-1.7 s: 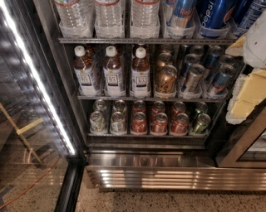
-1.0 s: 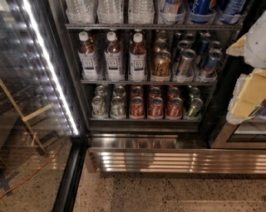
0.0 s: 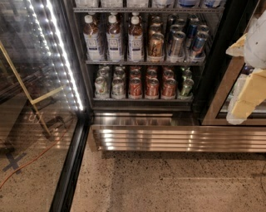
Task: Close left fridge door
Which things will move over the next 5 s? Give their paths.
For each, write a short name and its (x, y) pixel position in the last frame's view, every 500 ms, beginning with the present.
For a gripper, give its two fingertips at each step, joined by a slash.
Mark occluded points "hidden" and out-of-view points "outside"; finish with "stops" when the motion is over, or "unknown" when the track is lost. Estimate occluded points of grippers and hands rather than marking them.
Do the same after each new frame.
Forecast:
steel-framed glass fridge door: (39, 104) (40, 102) (42, 96) (44, 89) (47, 78) (95, 68) (123, 62) (142, 59) (188, 62) (223, 93) (243, 145)

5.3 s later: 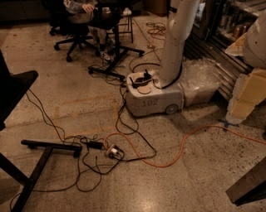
steel-framed glass fridge door: (251, 186) (248, 179) (247, 176) (247, 176) (247, 176) (247, 176) (247, 176) (247, 176) (247, 176) (245, 172) (242, 135)
robot gripper: (226, 51)/(231, 122) (226, 51)/(231, 122) (222, 45)/(223, 107) (219, 35)/(214, 90) (219, 25)/(212, 80) (211, 43)/(208, 93) (206, 47)/(203, 93) (201, 45)/(199, 87) (196, 43)/(194, 80) (194, 43)/(193, 80) (197, 45)/(195, 81)

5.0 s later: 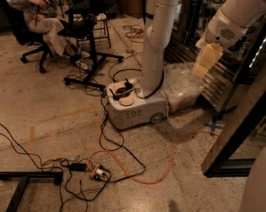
steel-framed glass fridge door: (242, 135) (241, 133) (242, 132) (244, 129) (246, 126) (240, 110) (219, 68) (218, 73) (212, 73) (204, 71) (196, 68)

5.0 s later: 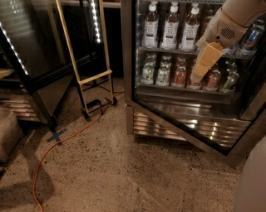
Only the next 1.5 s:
steel-framed glass fridge door: (196, 68) (196, 70) (196, 74) (178, 68)

